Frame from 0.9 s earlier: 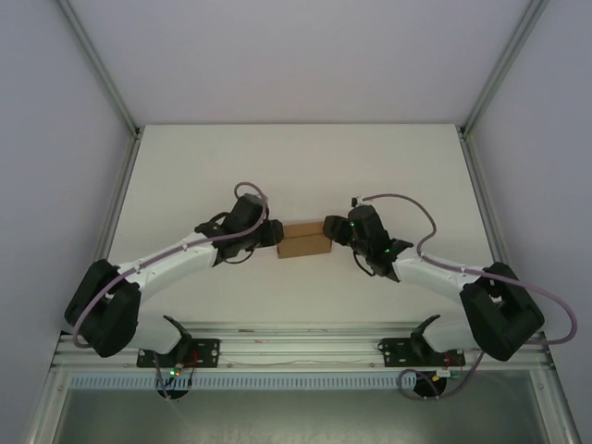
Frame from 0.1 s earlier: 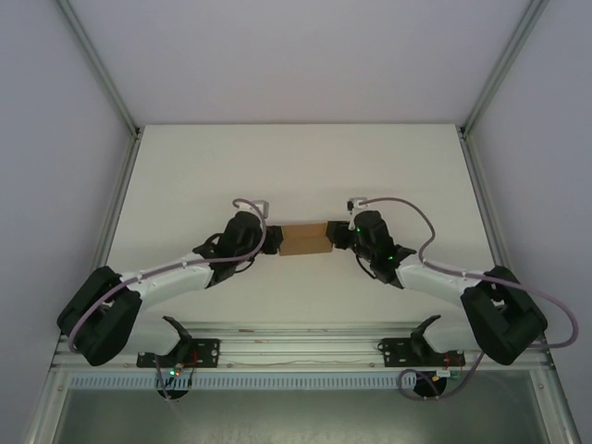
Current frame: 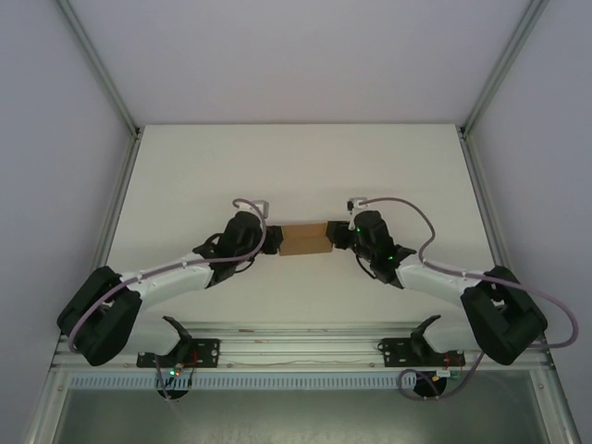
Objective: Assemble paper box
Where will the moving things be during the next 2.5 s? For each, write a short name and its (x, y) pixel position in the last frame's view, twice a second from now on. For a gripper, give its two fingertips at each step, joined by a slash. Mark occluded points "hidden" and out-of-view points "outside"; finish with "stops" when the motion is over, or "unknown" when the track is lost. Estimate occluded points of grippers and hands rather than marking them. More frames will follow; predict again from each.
brown cardboard box: (304, 239) (305, 234) (306, 229) (307, 223) (309, 226) (310, 231)
robot's left gripper: (280, 230)/(284, 230) (250, 189)/(284, 190) (210, 212)/(243, 207) (208, 212)/(241, 206) (204, 213)/(237, 208) (180, 209)/(214, 200)
robot's right gripper: (324, 228)/(331, 225) (306, 218)/(329, 195) (304, 252)/(302, 224) (305, 230)/(304, 217) (315, 249)/(310, 217) (344, 225)/(366, 197)

